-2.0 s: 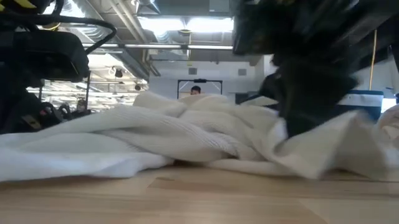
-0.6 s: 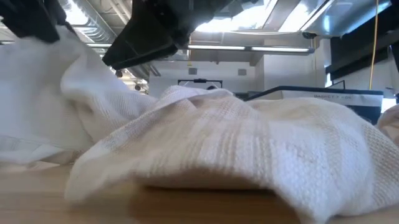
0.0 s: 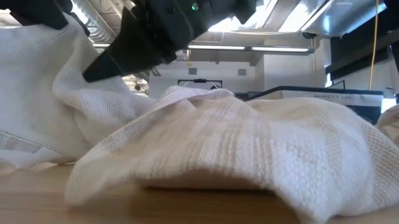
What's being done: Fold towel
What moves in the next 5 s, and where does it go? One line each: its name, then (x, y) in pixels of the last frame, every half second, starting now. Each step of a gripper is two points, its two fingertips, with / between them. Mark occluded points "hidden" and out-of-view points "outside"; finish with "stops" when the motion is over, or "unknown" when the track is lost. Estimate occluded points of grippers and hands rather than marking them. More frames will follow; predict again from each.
white woven towel: (193, 133) (193, 128) (222, 113) (236, 111) (240, 115) (240, 114) (182, 105) (125, 101) (126, 114) (128, 121) (128, 121)
robot's left gripper: (65, 26)/(64, 25) (79, 40)/(75, 34) outside (88, 55)/(80, 44) (147, 109)/(142, 111) (153, 128)/(150, 131) (114, 29)/(114, 29) outside (107, 39)/(107, 39) (120, 70)/(120, 70) (121, 69)/(121, 69)
robot's right gripper: (87, 71)/(92, 73) (124, 33)/(124, 33) outside (264, 11)/(264, 12) (280, 41)/(280, 41) (279, 39)/(279, 39) (270, 35)/(270, 35) (231, 18)/(231, 18) (267, 108)/(267, 108) (247, 56)/(246, 60) (196, 113)/(191, 94)

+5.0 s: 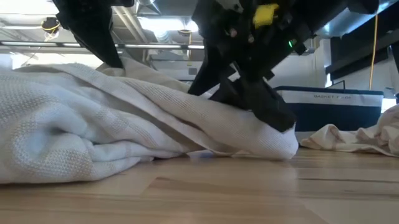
white woven towel: (128, 121) (128, 121) (134, 121) (150, 121) (154, 124) (156, 124) (156, 124) (156, 124) (156, 124) (162, 109) (153, 93)
robot's left gripper: (121, 69)/(121, 69) (122, 69)/(122, 69) (113, 65)/(113, 64) (101, 97)/(97, 95) (75, 102)/(72, 102) (50, 89)/(44, 88) (36, 121)/(36, 110) (50, 122)/(51, 111) (38, 123)/(36, 120) (51, 22)/(51, 21) outside
robot's right gripper: (196, 115)/(190, 96) (179, 120)/(176, 110) (215, 46)/(215, 46) (273, 56)/(273, 56) (289, 76)/(289, 76) (288, 78)/(288, 78) (285, 77)/(285, 77) (282, 76)/(282, 76) (281, 75)/(281, 75) outside outside

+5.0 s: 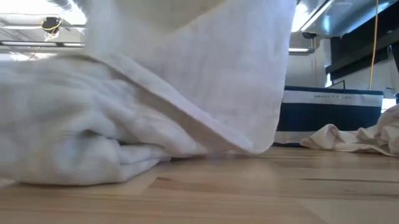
white woven towel: (153, 93) (161, 111) (168, 129) (165, 130) (165, 130) (165, 130) (165, 101) (190, 75) (180, 63) (170, 59) (162, 56)
robot's left gripper: outside (38, 22)/(38, 22) (7, 76)/(7, 76) (6, 76)/(6, 75) (7, 75)/(6, 75) (7, 74)/(7, 74) (29, 22)/(28, 22) outside outside outside outside
robot's right gripper: outside (300, 57)/(300, 58) (338, 120)/(337, 121) (381, 62)/(341, 77) (365, 136)/(326, 114) (324, 138)/(309, 127) outside outside outside outside outside

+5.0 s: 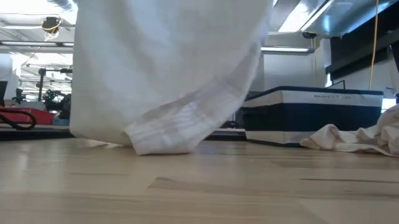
white woven towel: (162, 56) (178, 53) (165, 53) (155, 53) (151, 53) (162, 54) (185, 59) (199, 62) (190, 90) (122, 78) (118, 87)

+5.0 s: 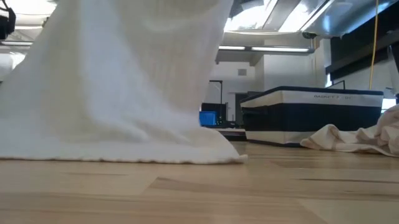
white woven towel: (118, 87) (122, 103) (122, 112) (118, 123) (115, 133) (112, 142) (115, 143) (129, 149) (169, 166) (179, 169) (178, 168)
robot's left gripper: outside outside outside outside outside outside (46, 68)/(35, 52) outside outside (106, 45)/(104, 36) (106, 110)/(113, 107)
robot's right gripper: outside (204, 43)/(204, 43) (206, 56)/(207, 56) (214, 67)/(215, 67) (222, 69)/(230, 72) (204, 45)/(204, 56) (209, 77)/(204, 91) (224, 157)/(218, 154) outside/(336, 185) (250, 89)/(236, 89) (221, 145)/(220, 138)

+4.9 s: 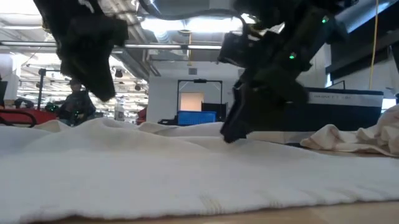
white woven towel: (178, 168) (178, 168) (176, 168) (174, 166) (172, 164) (175, 168) (178, 170) (184, 174) (190, 177) stops
robot's left gripper: (108, 102)/(114, 98) (103, 128)/(110, 128) (94, 127)/(98, 128) (111, 77)/(112, 78) (105, 76)/(106, 76) (102, 91)/(107, 96) (122, 83)/(126, 79) (29, 138)/(29, 133) outside (107, 55)/(112, 45) (122, 96)/(130, 98)
robot's right gripper: (226, 139)/(223, 133) (220, 154)/(220, 147) (219, 154)/(220, 148) (216, 152)/(217, 147) (216, 152)/(216, 147) (216, 152)/(216, 148) (244, 133)/(238, 130) (278, 154)/(264, 148) (381, 177)/(334, 168) (281, 114)/(266, 109) (243, 153)/(245, 142)

